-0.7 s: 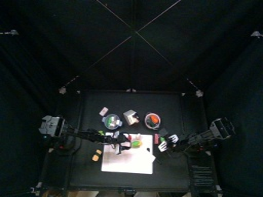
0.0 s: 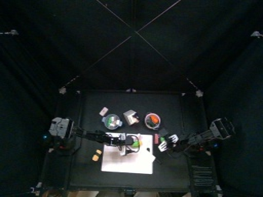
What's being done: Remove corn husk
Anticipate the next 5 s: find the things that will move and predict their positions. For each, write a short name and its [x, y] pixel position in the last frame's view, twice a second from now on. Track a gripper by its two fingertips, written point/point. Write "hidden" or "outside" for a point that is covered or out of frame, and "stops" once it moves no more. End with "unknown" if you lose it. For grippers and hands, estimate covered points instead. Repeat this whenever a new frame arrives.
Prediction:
red toy food: [129, 138] [128, 137] [127, 135] [124, 131] stops
left gripper: [133, 137]/[134, 151] [134, 137]/[135, 150] [135, 137]/[136, 150] [135, 136]/[138, 149] [134, 136]/[140, 146] [134, 136]/[140, 145] [134, 137]/[140, 145] [134, 137]/[140, 144] [133, 139]/[136, 146] [133, 140]/[135, 147] [133, 141]/[134, 148]

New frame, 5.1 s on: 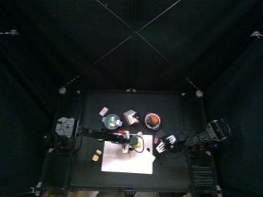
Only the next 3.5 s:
right gripper: [156, 144]/[164, 135] [156, 144]/[163, 135] [149, 147]/[157, 137] [141, 151]/[146, 140] [139, 152]/[142, 141] [137, 152]/[140, 141] [137, 151]/[138, 142] [136, 150]/[138, 142]

